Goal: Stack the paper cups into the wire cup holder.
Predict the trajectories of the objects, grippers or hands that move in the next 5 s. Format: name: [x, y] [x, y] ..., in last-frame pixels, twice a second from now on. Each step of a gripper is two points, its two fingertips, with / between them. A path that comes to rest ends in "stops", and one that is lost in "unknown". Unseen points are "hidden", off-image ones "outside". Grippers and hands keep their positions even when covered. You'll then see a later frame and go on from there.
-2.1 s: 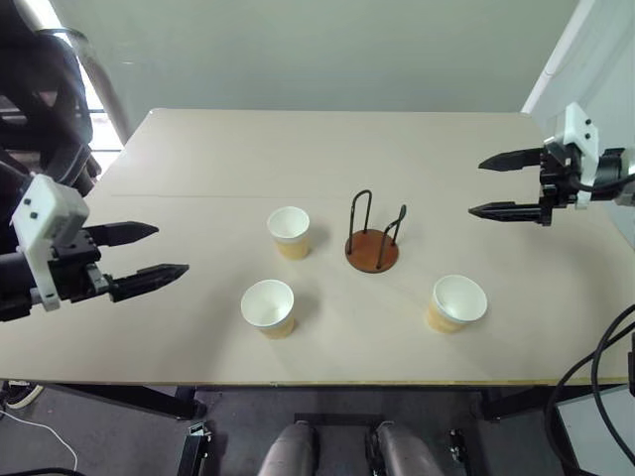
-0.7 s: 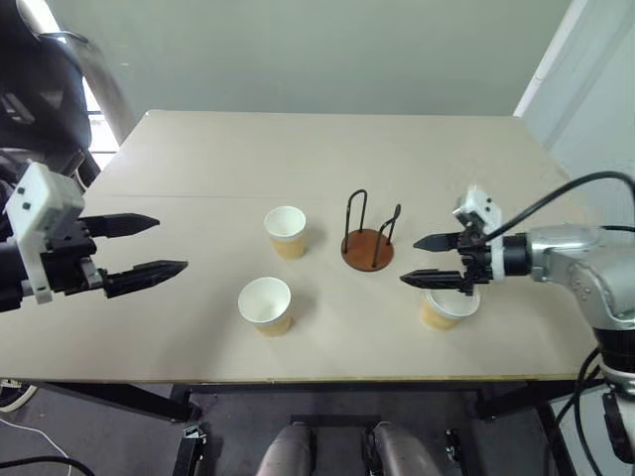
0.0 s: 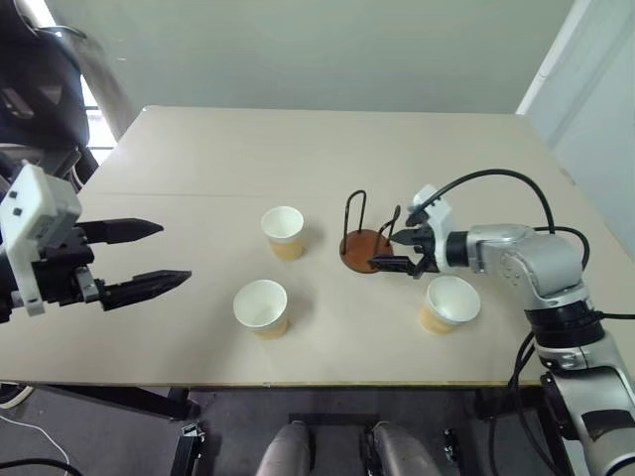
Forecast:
wire cup holder with wooden base: [367, 238] [368, 242] [370, 247] [349, 287] [348, 300] stops
left gripper: [164, 229]/[192, 273] [159, 228]/[188, 272] [155, 227]/[186, 272] [164, 225]/[192, 270] [169, 224]/[196, 269] [177, 223]/[201, 270] [188, 222]/[210, 271] [247, 241]/[252, 299] [264, 251]/[264, 312] [257, 255]/[259, 315] [253, 252]/[256, 314]
right gripper: [389, 238]/[367, 262] [381, 240]/[368, 256] [376, 243]/[374, 248] [361, 283]/[359, 289] [360, 297]/[358, 303] [381, 278]/[383, 300] [418, 243]/[427, 293] [445, 271]/[461, 329] [441, 290]/[458, 347] [440, 301]/[452, 346] [446, 312]/[444, 323]

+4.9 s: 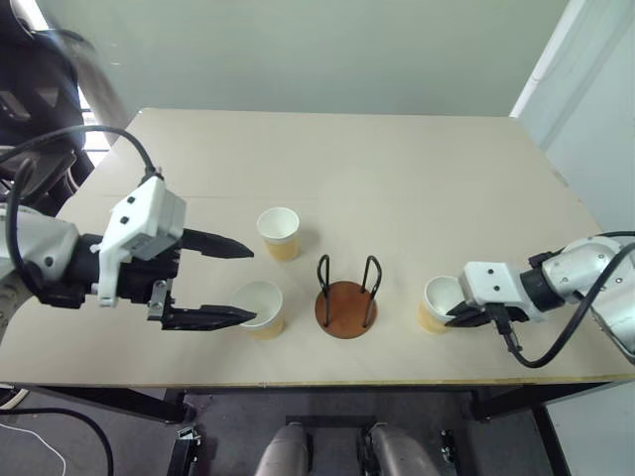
tan and white paper cup: [443, 304] [444, 302] [430, 250] [412, 185] [366, 232] [355, 250] [348, 265] [346, 291] stops
left gripper: [254, 255]/[257, 315] [248, 242]/[253, 306] [223, 247]/[232, 311] [190, 256]/[205, 317] [186, 265]/[205, 330] [183, 271]/[204, 337] [182, 272]/[204, 339] [194, 278]/[212, 342] [225, 291]/[230, 348] [256, 304]/[248, 354] [264, 319]/[267, 334]
right gripper: [446, 313]/[444, 324] [447, 308]/[444, 319] [446, 254]/[439, 271] [446, 185]/[433, 211] [384, 234]/[381, 252] [367, 253]/[365, 269] [359, 262]/[365, 277] [375, 237]/[389, 268] [429, 183]/[432, 231] [482, 129]/[475, 193] [512, 109]/[499, 178]

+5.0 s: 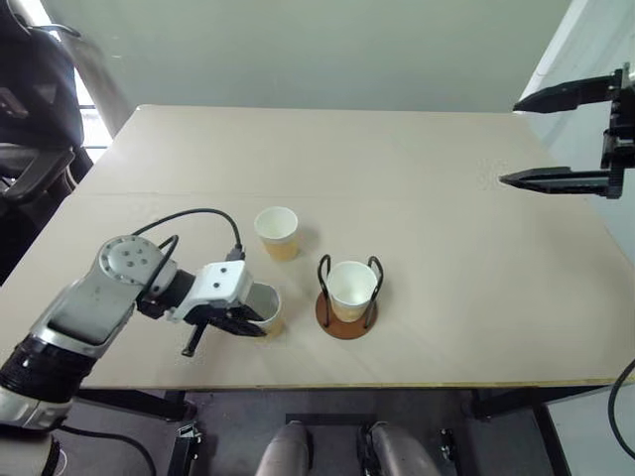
wire cup holder with wooden base: [348, 300] [353, 300] [357, 301] [362, 304] [365, 304] [367, 304] [367, 304] [362, 303] [366, 303] [370, 303] [371, 303]
tan and white paper cup: [350, 291] [357, 291] [361, 292] [367, 294] [370, 295] [372, 295] [372, 295] [366, 295] [370, 295] [374, 295] [375, 296]
tan and white paper cup: [257, 310] [251, 263] [329, 215] [358, 242] [370, 253] [376, 263] [375, 281] [368, 286] [371, 286] [376, 287] [377, 288]
tan and white paper cup: [278, 233] [284, 232] [288, 233] [293, 234] [295, 234] [297, 234] [297, 234] [293, 235] [295, 236] stops
left gripper: [264, 319]/[267, 334] [249, 264]/[261, 282] [328, 222]/[335, 245] [355, 251]/[357, 268] [368, 263]/[367, 279] [374, 272]/[373, 289] [381, 276]/[362, 295] [370, 200]/[348, 246] [322, 205]/[311, 246] [315, 230]/[308, 267] [303, 239]/[306, 254]
right gripper: [512, 109]/[499, 178] [527, 182]/[536, 257] [533, 163]/[541, 254] [539, 170]/[536, 264] [548, 173]/[540, 266] [555, 177]/[545, 269] [554, 180]/[543, 273] [550, 175]/[539, 265] [542, 173]/[532, 260] stops

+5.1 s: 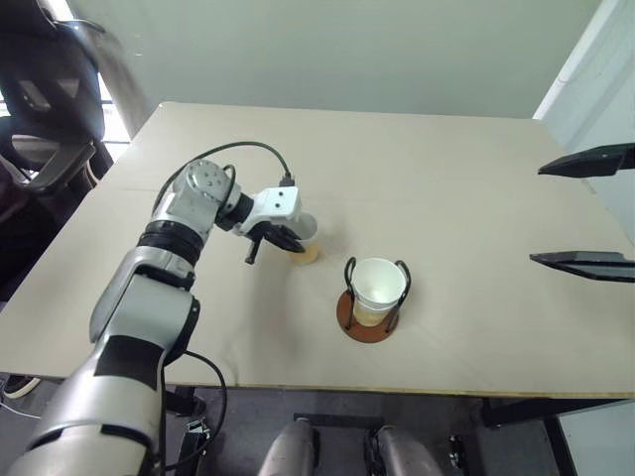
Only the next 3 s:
tan and white paper cup: [300, 237] [331, 213] [375, 245] [376, 253] [377, 268] [374, 274] [372, 280]
left gripper: [302, 240]/[306, 251] [324, 215]/[331, 230] [364, 246]/[368, 269] [368, 254]/[370, 275] [364, 256]/[358, 279] [271, 221]/[287, 244] [179, 187]/[215, 210]
right gripper: [538, 172]/[529, 257] [548, 169]/[537, 253] [555, 168]/[542, 253] [558, 170]/[544, 255] [560, 171]/[543, 253] [554, 171]/[532, 235] [548, 171]/[521, 216]

